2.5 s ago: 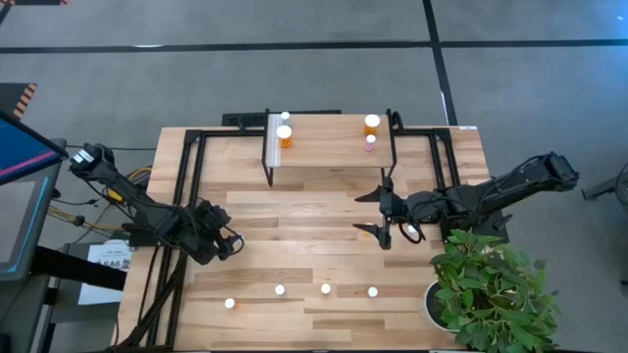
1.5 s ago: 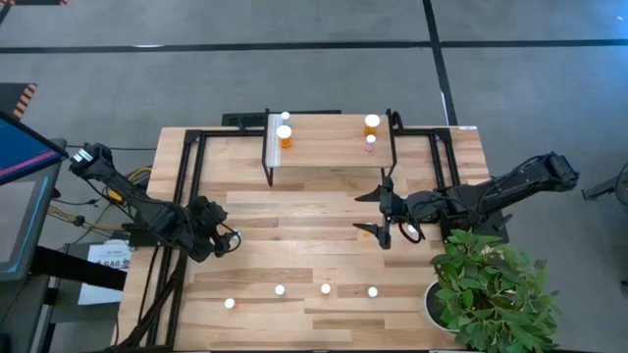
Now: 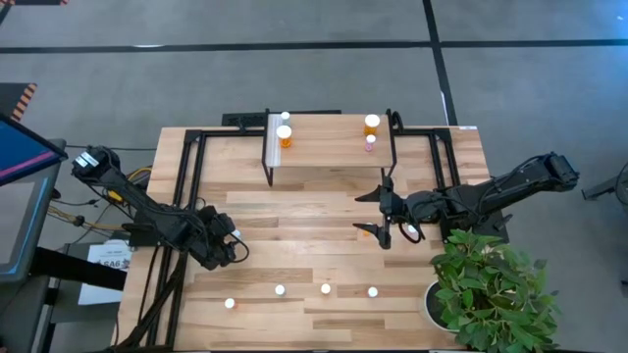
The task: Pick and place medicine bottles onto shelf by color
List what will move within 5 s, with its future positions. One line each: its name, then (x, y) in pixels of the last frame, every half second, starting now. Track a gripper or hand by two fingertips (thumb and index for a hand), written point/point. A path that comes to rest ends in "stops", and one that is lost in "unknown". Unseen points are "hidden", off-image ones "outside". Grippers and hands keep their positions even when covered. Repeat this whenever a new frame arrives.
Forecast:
small green medicine bottle: (237, 236) (242, 222) (248, 207) (262, 184) (278, 159) (285, 150) stops
robot's left gripper: (233, 227)/(240, 241) (235, 230)/(239, 237) (248, 206)/(251, 212) (270, 163)/(272, 169) (286, 150)/(289, 156) (283, 144)/(286, 150) (282, 144)/(287, 152) (264, 138)/(269, 147) (263, 196)/(265, 206) (262, 230)/(262, 240) (252, 241)/(252, 252)
robot's right gripper: (353, 225)/(356, 200) (353, 225)/(356, 200) (353, 225)/(356, 200) (353, 225)/(355, 200) (354, 226)/(356, 202) (355, 231)/(357, 206) (355, 231)/(357, 206) (355, 231)/(357, 206) (355, 230)/(357, 206) (345, 225)/(348, 199) (339, 231)/(341, 206)

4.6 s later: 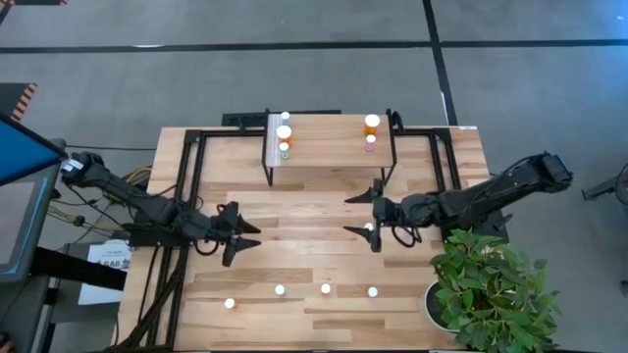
small orange medicine bottle: (231, 304) hidden hidden (230, 304) (229, 304) (229, 304) hidden hidden (228, 273) (232, 277) (239, 281)
hand on the left: (2, 346)/(11, 344) (3, 340)/(13, 342) (3, 335)/(15, 340) stops
robot's left gripper: (261, 234)/(261, 244) (250, 248)/(251, 258) (243, 281)/(244, 293) (228, 294)/(230, 306) (223, 292)/(226, 304) (226, 286)/(230, 304) (227, 288)/(232, 308) (224, 272)/(232, 290) (232, 268)/(227, 288) (238, 272)/(225, 287) (239, 275)/(224, 287)
robot's right gripper: (343, 227)/(345, 201) (340, 231)/(342, 206) (340, 236)/(341, 209) (342, 244)/(341, 217) (344, 249)/(342, 221) stops

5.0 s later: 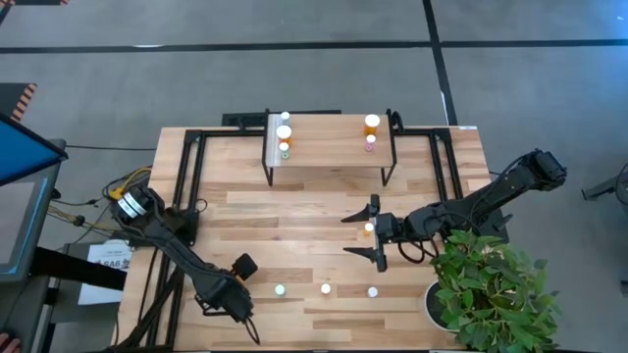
small orange medicine bottle: (239, 281) (249, 285) (258, 288) (267, 276) (276, 239) (285, 202) (286, 184) (287, 173) (288, 166) (289, 158) (290, 150)
robot's left gripper: (239, 275)/(224, 287) (237, 281)/(229, 287) (257, 286)/(253, 292) (278, 275)/(276, 283) (286, 222)/(287, 229) (287, 192)/(290, 198) (287, 173)/(290, 179) (286, 166)/(289, 171) (292, 158)/(295, 163) (289, 152)/(292, 157) (290, 137)/(294, 142)

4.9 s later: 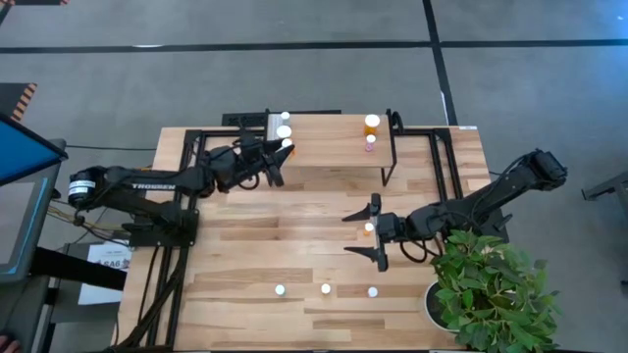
small orange medicine bottle: (289, 147) (297, 162) (298, 210) (287, 240) (279, 255) (281, 258) (287, 259) (289, 258) (289, 253) (289, 223) (304, 186)
robot's left gripper: (289, 140)/(293, 144) (301, 157)/(303, 164) (303, 204)/(304, 212) (293, 239)/(292, 248) (282, 249)/(281, 258) (283, 251)/(283, 259) (292, 254)/(292, 263) (292, 254)/(292, 262) (289, 244)/(290, 260) (273, 247)/(273, 267) (274, 246)/(275, 262)
robot's right gripper: (344, 249)/(342, 220) (344, 247)/(343, 221) (335, 237)/(336, 214) (322, 245)/(319, 222) (306, 264)/(302, 237) (290, 271)/(286, 246) (287, 268)/(284, 248) (287, 263)/(285, 255) (286, 261)/(285, 252) (284, 231)/(284, 223) (301, 193)/(302, 186)

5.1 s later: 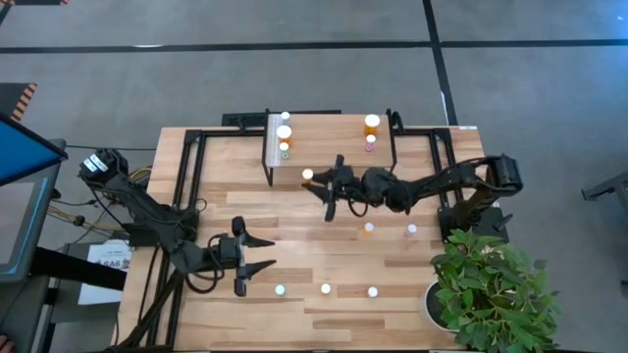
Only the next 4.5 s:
small orange medicine bottle: (308, 178) (314, 154) (322, 134) (319, 130) (306, 127) (308, 127) (307, 126) (302, 124) stops
robot's left gripper: (276, 244)/(277, 259) (277, 241)/(279, 255) (279, 237)/(281, 251) (282, 232)/(284, 246) (282, 236)/(283, 250) stops
robot's right gripper: (302, 184)/(303, 177) (307, 159)/(310, 153) (315, 139)/(318, 134) (316, 131)/(321, 128) (300, 130)/(306, 127) (304, 131)/(310, 128) (301, 135)/(313, 129) (300, 142)/(312, 135) (307, 128)/(319, 119) (307, 125)/(315, 114)

